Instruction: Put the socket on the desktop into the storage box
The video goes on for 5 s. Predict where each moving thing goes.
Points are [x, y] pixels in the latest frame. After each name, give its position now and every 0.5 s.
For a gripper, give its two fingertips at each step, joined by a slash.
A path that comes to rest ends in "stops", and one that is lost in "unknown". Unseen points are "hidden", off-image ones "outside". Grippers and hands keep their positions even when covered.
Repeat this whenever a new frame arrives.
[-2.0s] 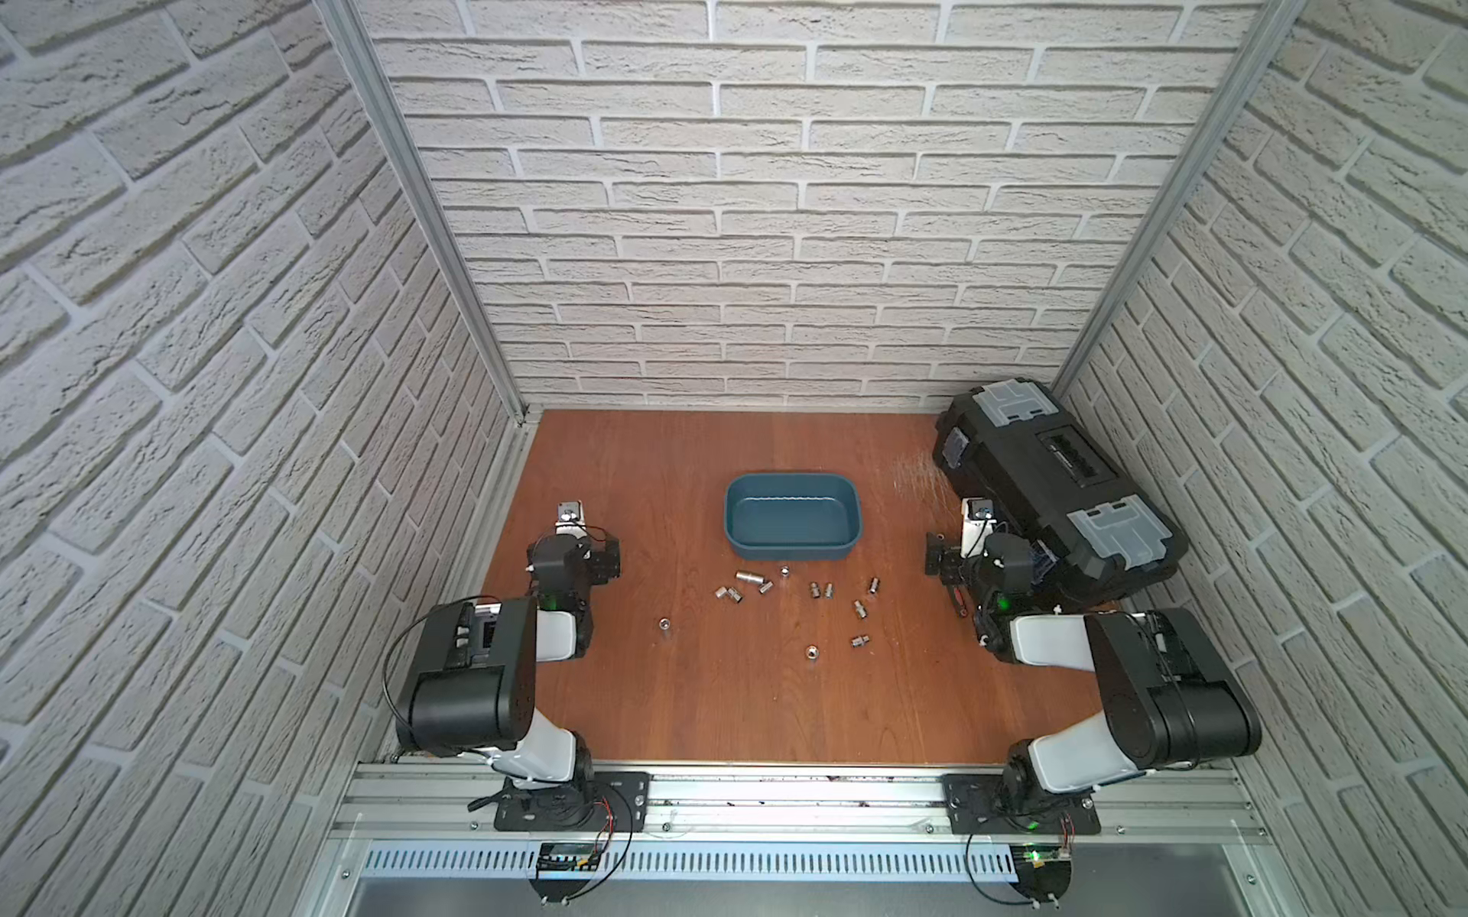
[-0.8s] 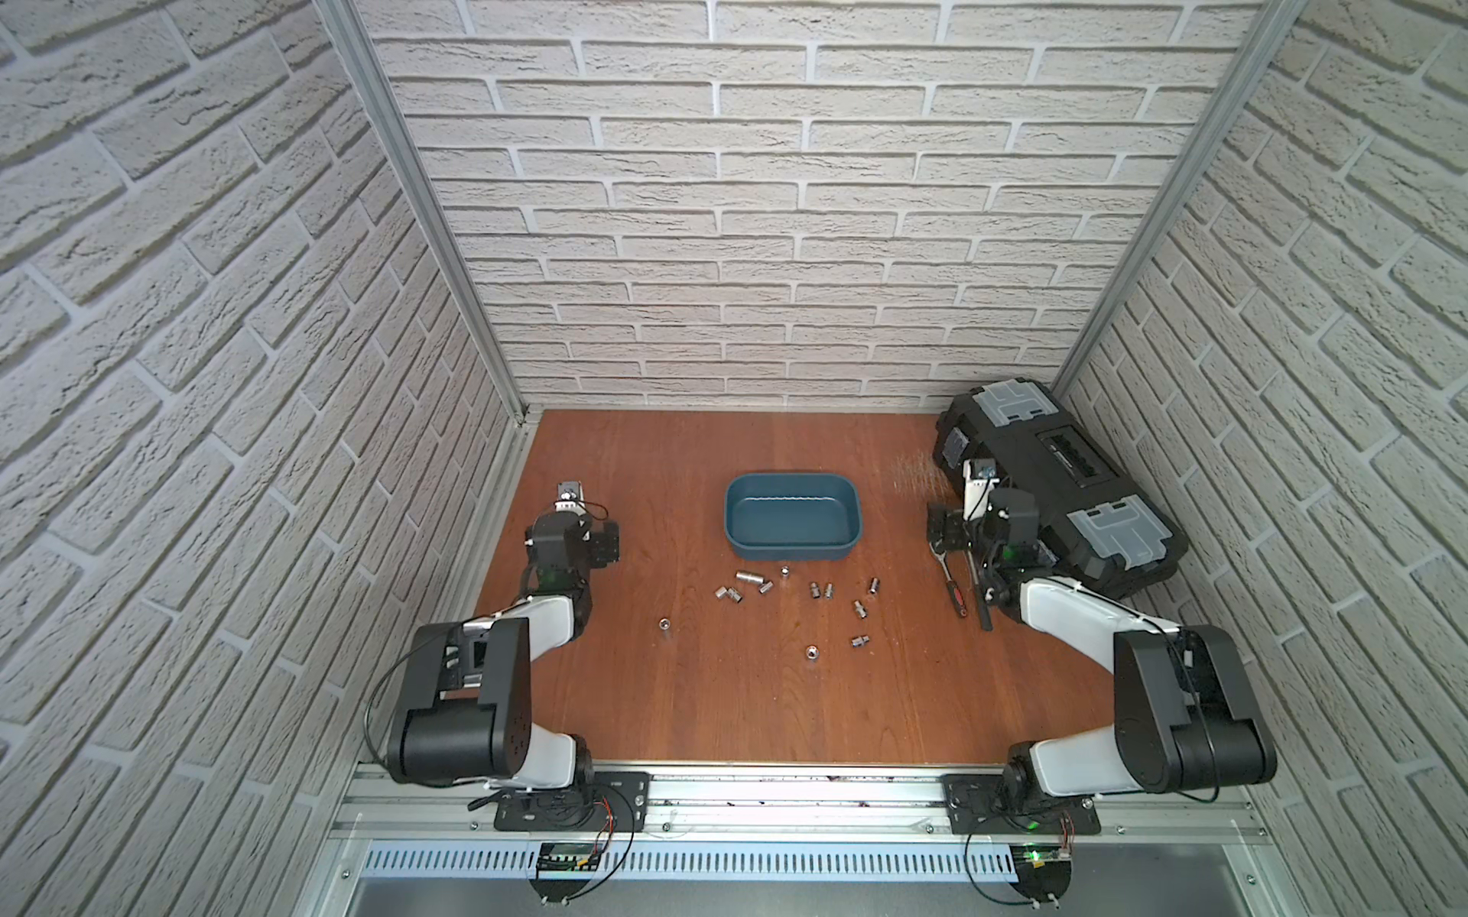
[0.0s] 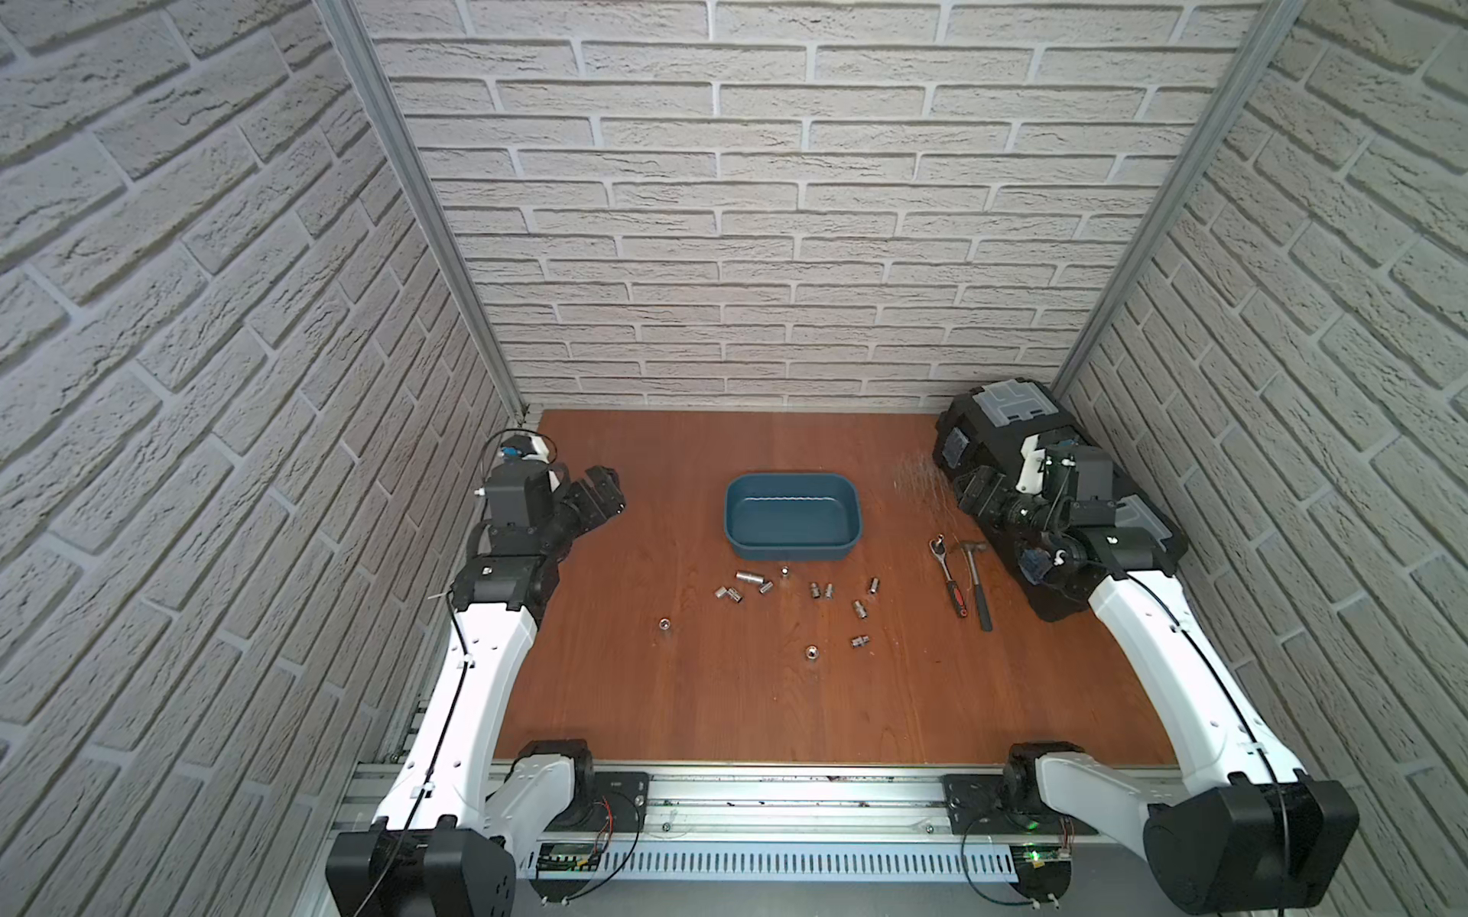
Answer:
robot's left gripper: [566, 502]/[616, 475] [662, 547]/[715, 536] [719, 577]/[766, 577] [745, 590]/[793, 593] [757, 600]/[805, 603] [755, 599]/[803, 602] [756, 600]/[803, 603] [757, 602]/[805, 604] [755, 601]/[803, 603] [731, 582]/[778, 578] [699, 585]/[746, 576]
robot's right gripper: [955, 483]/[993, 506] [954, 545]/[989, 561] [918, 568]/[947, 574] [882, 586]/[913, 587] [863, 574]/[889, 575] [859, 579]/[879, 581] [862, 581]/[881, 583] [866, 586]/[881, 588] [870, 589]/[880, 590] [879, 563]/[890, 564] [845, 524]/[855, 525]

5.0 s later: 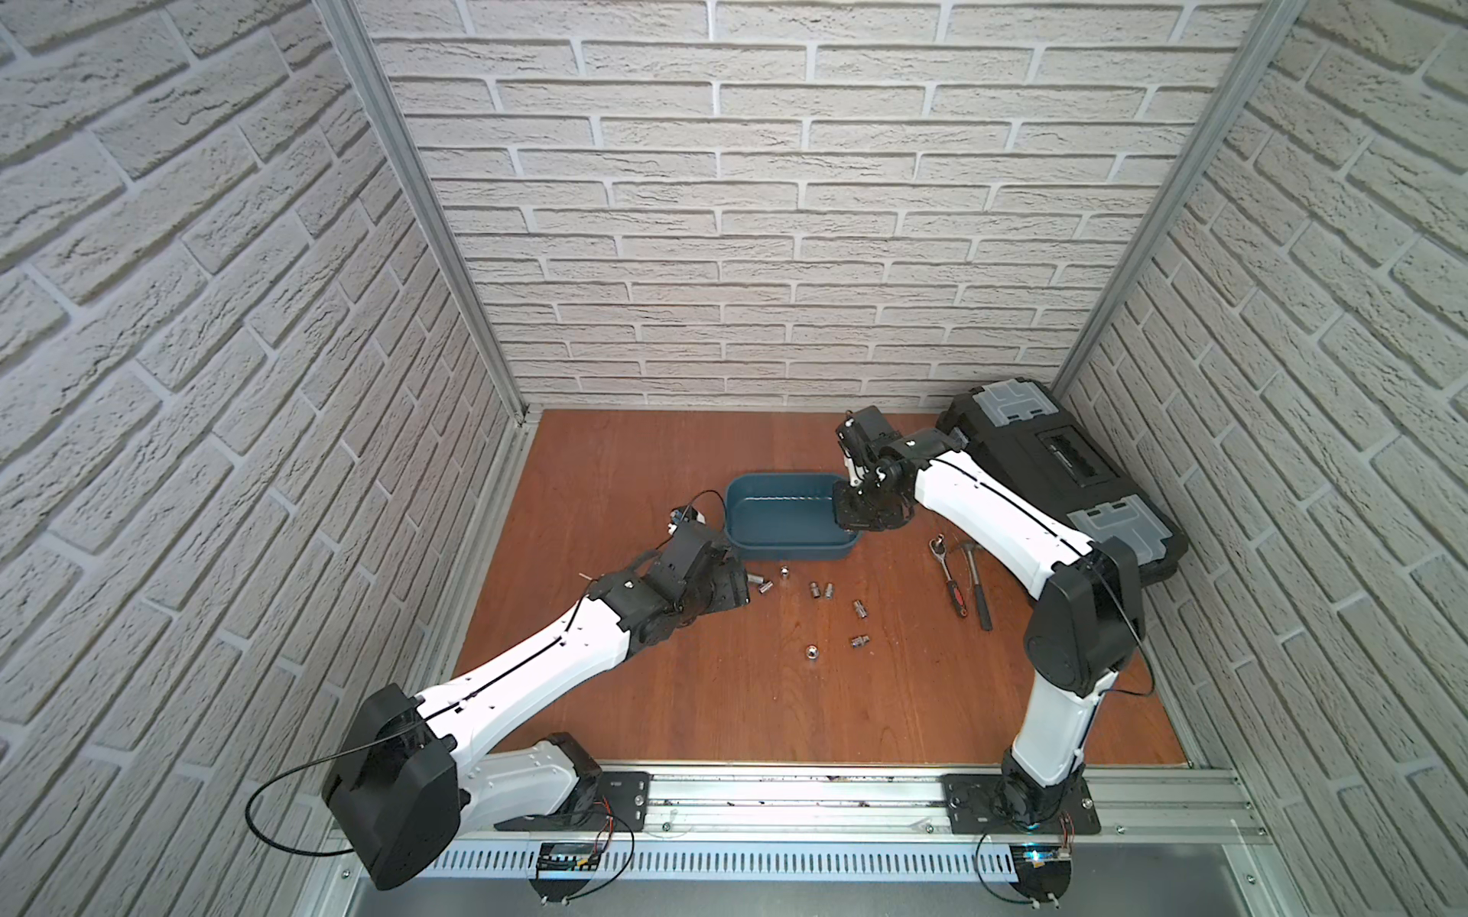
robot's left gripper: [698, 586]/[744, 576] [695, 588]/[740, 577] [695, 592]/[740, 580] [695, 592]/[740, 579] [694, 592]/[739, 580] [712, 584]/[759, 579] [750, 602]/[798, 608] [769, 611]/[816, 619] [766, 617]/[812, 622] stops
robot's right gripper: [843, 524]/[853, 524] [819, 524]/[829, 524] [812, 528]/[822, 528] [810, 532]/[831, 532] [815, 508]/[859, 506] [833, 512]/[886, 507] [861, 569]/[906, 563] [871, 591]/[910, 586] [864, 601]/[896, 597] [856, 606]/[883, 602] [853, 608]/[874, 605]

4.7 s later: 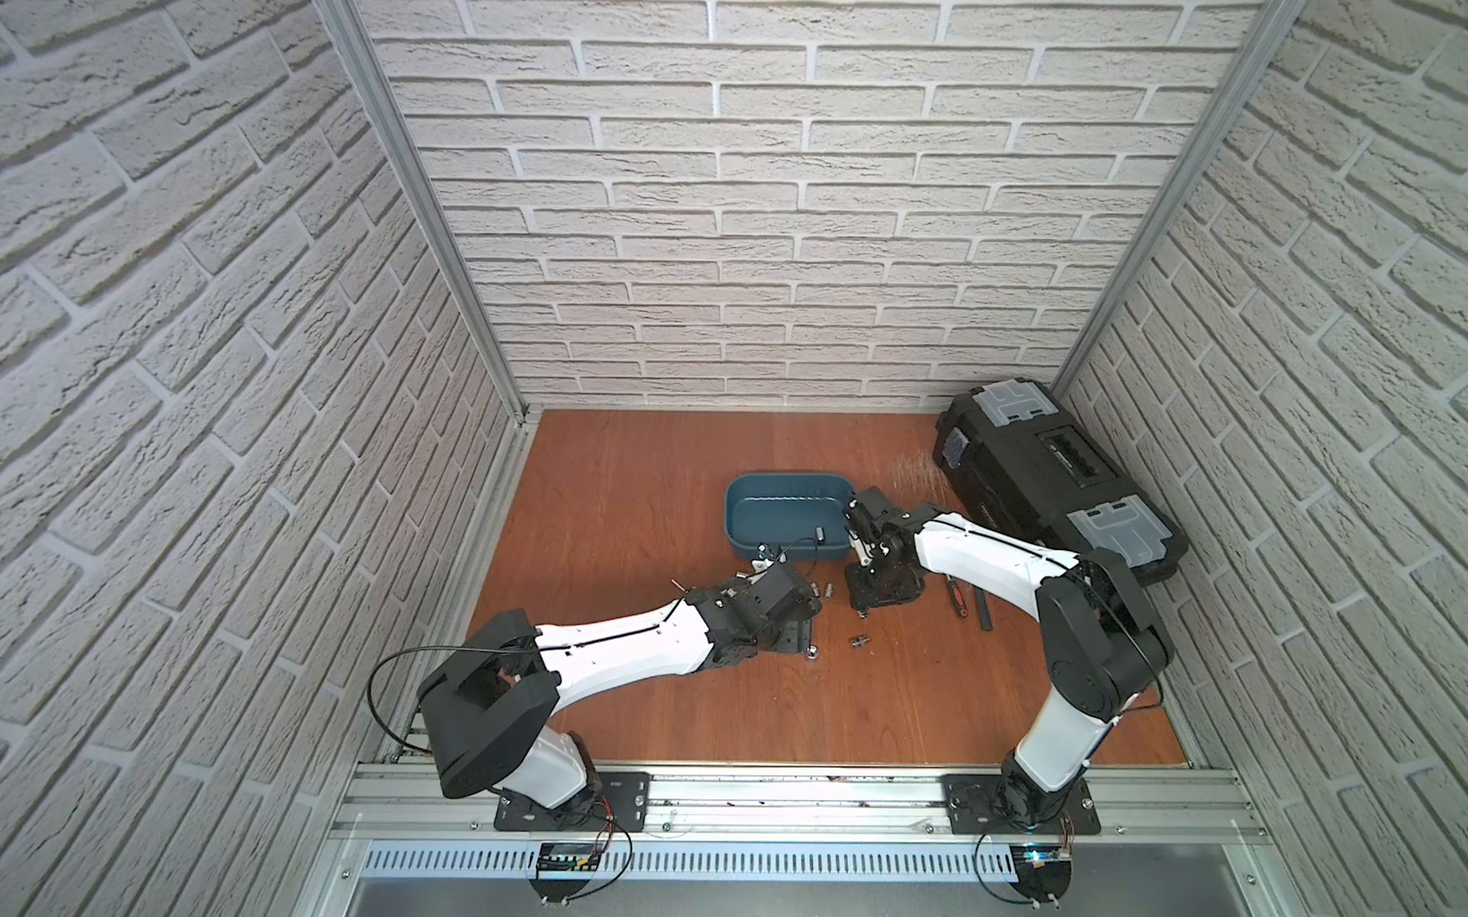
small metal socket: [860, 608] [860, 608] [860, 608] [860, 608] [860, 608] [861, 609] [862, 610] hidden hidden hidden [810, 530]
robot's left gripper: [760, 620]/[806, 624] [759, 620]/[806, 623] [756, 622]/[802, 625] [756, 621]/[803, 624] [756, 620]/[803, 623] [754, 621]/[801, 623] [749, 615]/[796, 616] [731, 601]/[779, 599] [703, 594]/[751, 586] [676, 606]/[724, 594] [665, 612]/[712, 598]
robot's right gripper: [853, 605]/[878, 601] [852, 608]/[871, 605] [849, 608]/[866, 605] [849, 609]/[865, 605] [853, 609]/[862, 607] [854, 609]/[862, 607] [858, 607]/[867, 605] [853, 574]/[862, 572] [827, 530]/[836, 528] [807, 521]/[815, 520] [807, 525]/[815, 524]

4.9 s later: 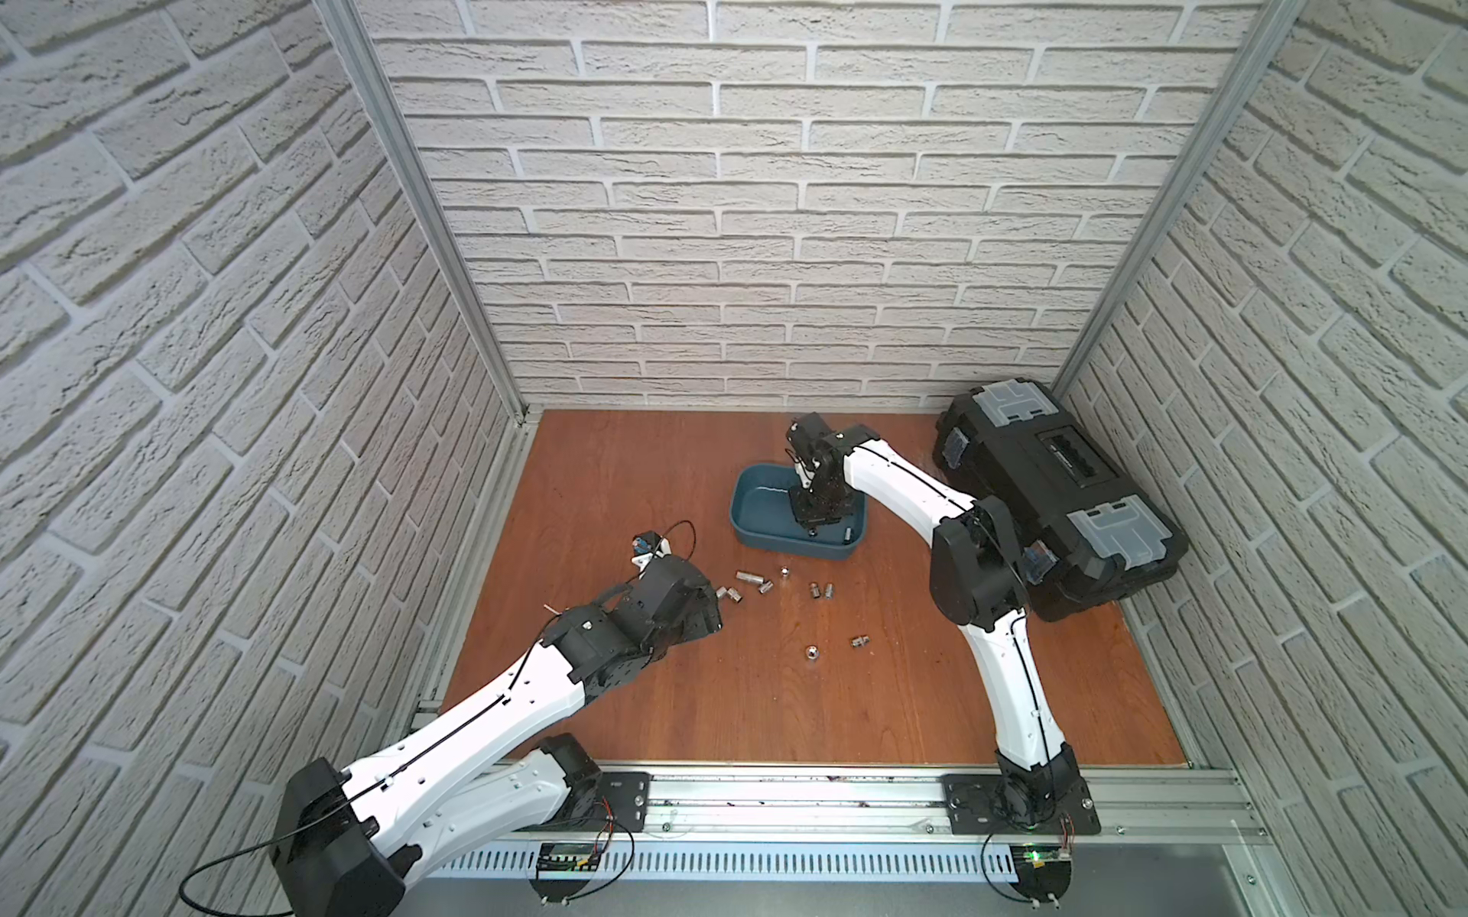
robot's left gripper: [667, 611]/[714, 597] [664, 613]/[711, 598] [660, 619]/[708, 604] [652, 620]/[701, 607] [636, 629]/[685, 615] [641, 632]/[681, 622] [647, 628]/[680, 619] [654, 629]/[677, 622] [660, 630]/[671, 627] [670, 618]/[681, 616] [719, 568]/[729, 567]
robot's right gripper: [807, 524]/[815, 523] [802, 521]/[818, 519] [816, 529]/[834, 527] [813, 556]/[835, 553] [798, 638]/[816, 626] [777, 660]/[794, 643] [777, 658]/[794, 641] [777, 658]/[795, 641] [778, 657]/[796, 640] [782, 656]/[800, 640] [814, 619]/[836, 610]

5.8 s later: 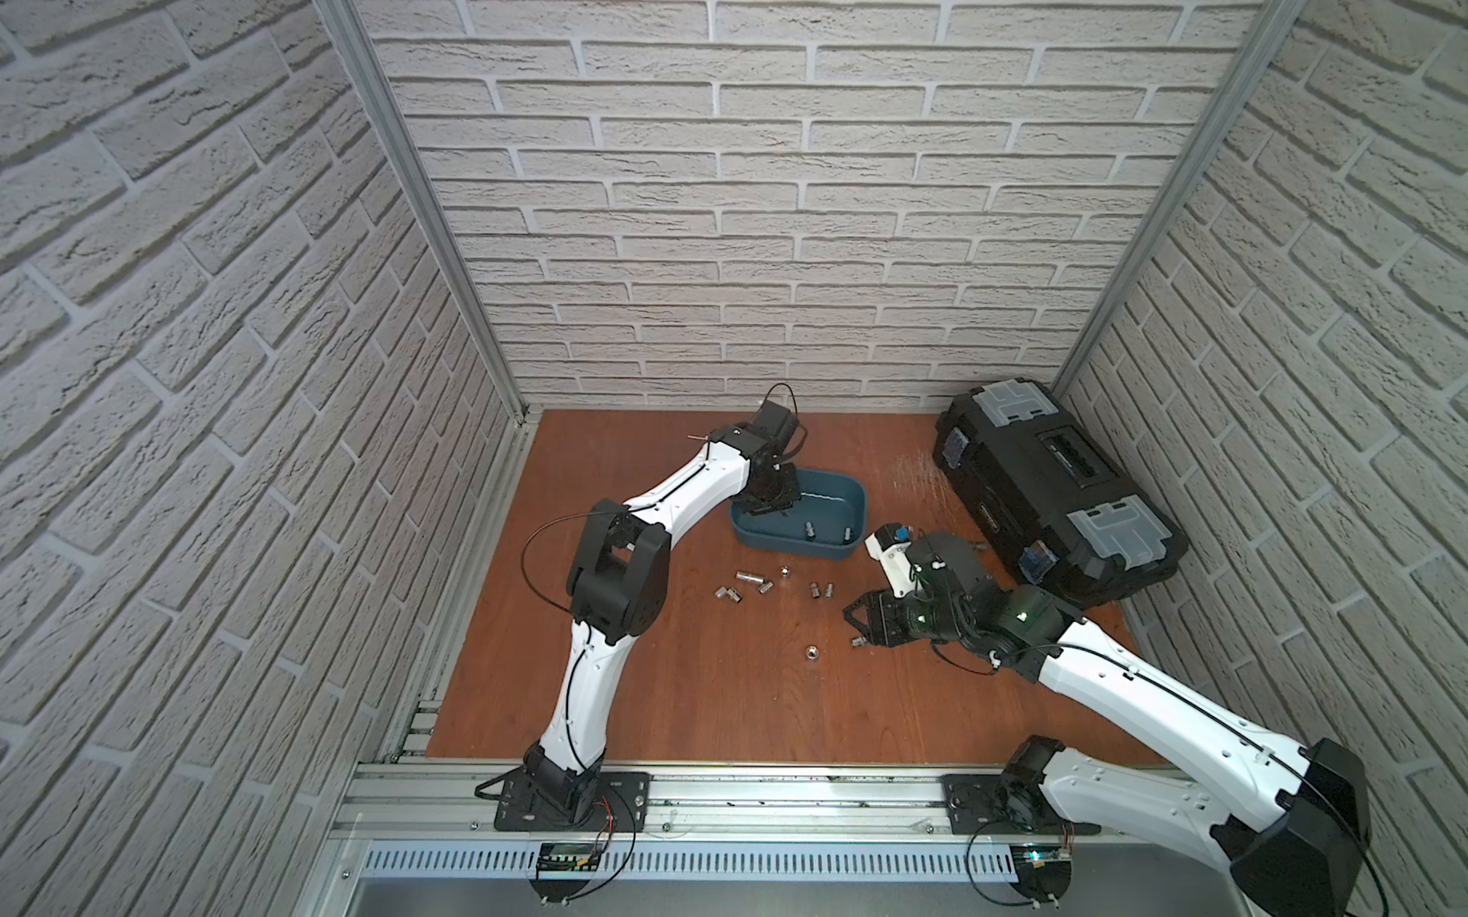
robot's left gripper: [780, 506]/[789, 504] [779, 511]/[789, 508] [765, 506]/[787, 500] [763, 496]/[780, 493] [768, 513]/[779, 511] [803, 504]/[815, 502] [791, 525]/[809, 523] [790, 542]/[815, 540] [775, 596]/[803, 596] [760, 623]/[790, 624] [755, 636]/[786, 636]
robot's right gripper: [846, 613]/[869, 608] [849, 611]/[872, 607] [850, 610]/[873, 606] [850, 610]/[874, 606] [855, 609]/[878, 605] [857, 613]/[880, 609] [858, 615]/[883, 611] [872, 627]/[900, 623] [872, 636]/[903, 634] [855, 642]/[887, 638] [845, 642]/[875, 635]

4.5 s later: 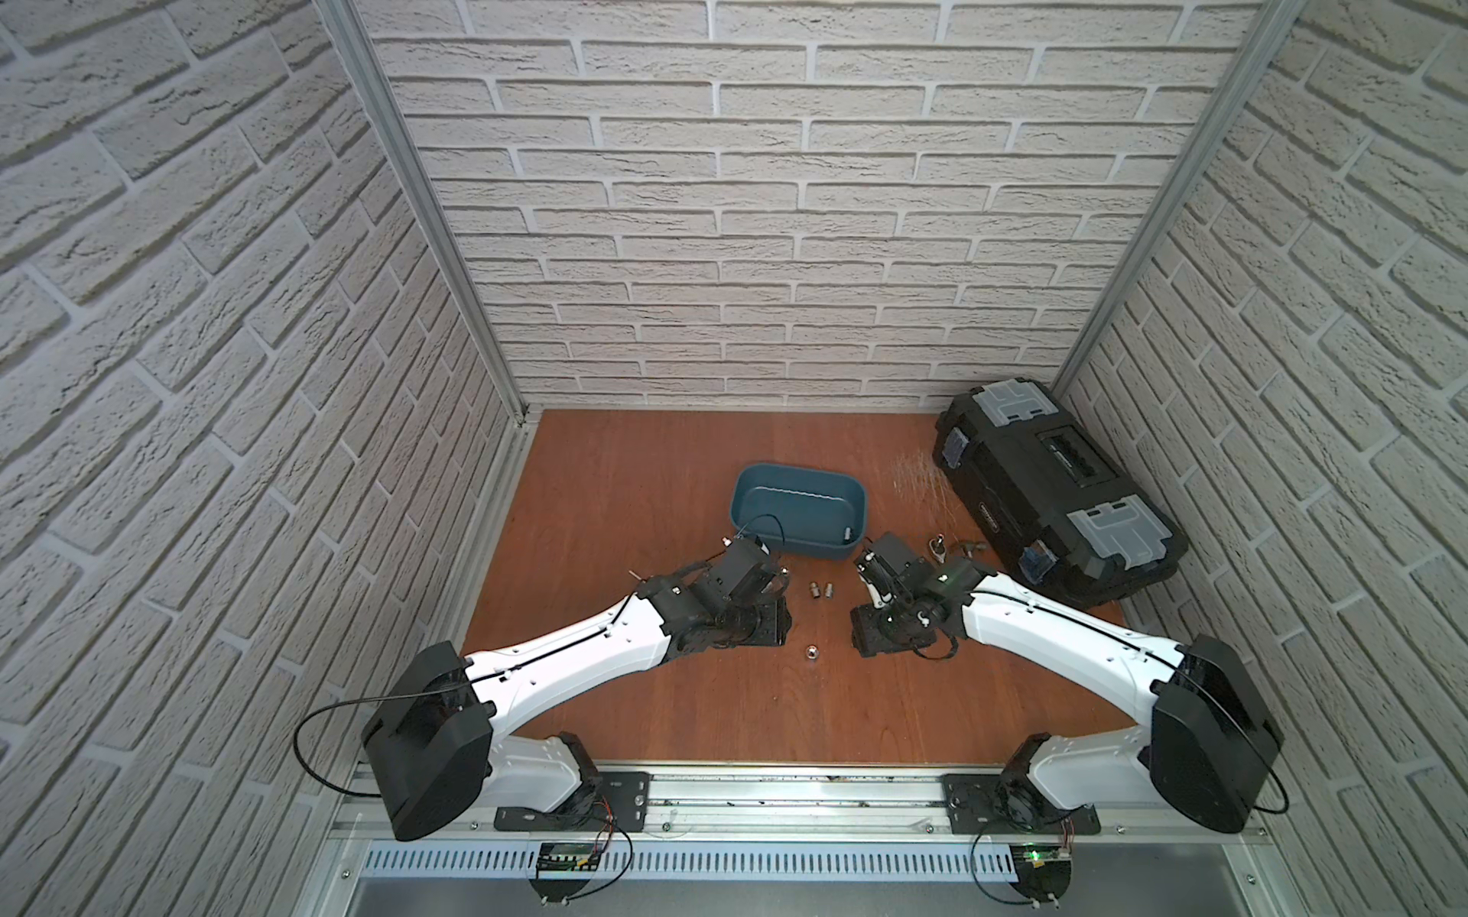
robot's left gripper: [760, 623]/[790, 624] [755, 636]/[786, 636] [756, 637]/[786, 636] [756, 638]/[786, 637] [754, 636]/[784, 635] [739, 624]/[773, 619] [736, 592]/[769, 583] [746, 587]/[778, 577] [748, 586]/[780, 577] [745, 584]/[777, 575] [713, 596]/[747, 585]
robot's right gripper: [855, 642]/[887, 638] [845, 642]/[875, 635] [843, 646]/[871, 638] [846, 643]/[864, 638] [848, 642]/[865, 637] [839, 592]/[856, 589] [827, 530]/[843, 529] [820, 527]/[836, 526] [823, 530]/[844, 531] [825, 522]/[847, 522] [837, 530]/[861, 530]

